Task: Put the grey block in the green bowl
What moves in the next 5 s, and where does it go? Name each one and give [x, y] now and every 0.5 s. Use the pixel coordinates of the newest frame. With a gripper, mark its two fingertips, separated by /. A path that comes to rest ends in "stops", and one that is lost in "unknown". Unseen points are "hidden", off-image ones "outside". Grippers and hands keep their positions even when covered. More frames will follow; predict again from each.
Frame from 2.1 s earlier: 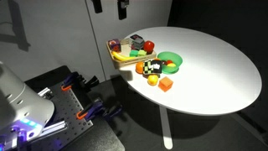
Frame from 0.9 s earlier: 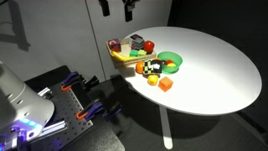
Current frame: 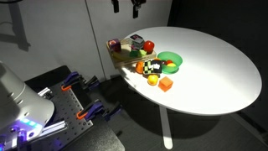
gripper: [134, 18]/[117, 13] [135, 23]/[120, 18] [133, 30]/[120, 25] [133, 31]/[121, 26] [133, 33]/[120, 28] [135, 37]/[124, 31] [138, 36]/[127, 31] [140, 37]/[129, 33] [141, 40]/[131, 36] [141, 41]/[131, 37] [142, 42]/[132, 39]

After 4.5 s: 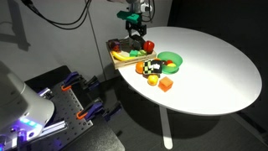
grey block: [138, 44] [138, 44] [138, 44] [138, 44] [138, 44] [139, 43] [141, 41] [144, 36] [148, 35] [155, 43] [164, 50]
gripper: [141, 41]/[131, 37] [142, 42]/[132, 39] [142, 43]/[132, 40] [142, 43]/[132, 41] [142, 44]/[132, 41] [142, 45]/[135, 43] [144, 42]/[138, 41] [147, 37]/[141, 35] [151, 37]/[144, 35] [157, 44]/[150, 42] [166, 52]/[160, 49]

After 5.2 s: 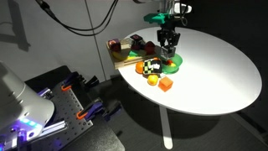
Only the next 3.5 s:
grey block: [168, 52] [168, 60] [168, 62] stops
gripper: [169, 53]/[163, 51] [173, 54]/[165, 50] [174, 49]/[164, 45] [164, 39]/[154, 34] [155, 34]/[144, 28] [153, 23]/[141, 18] [152, 7]/[139, 3] outside

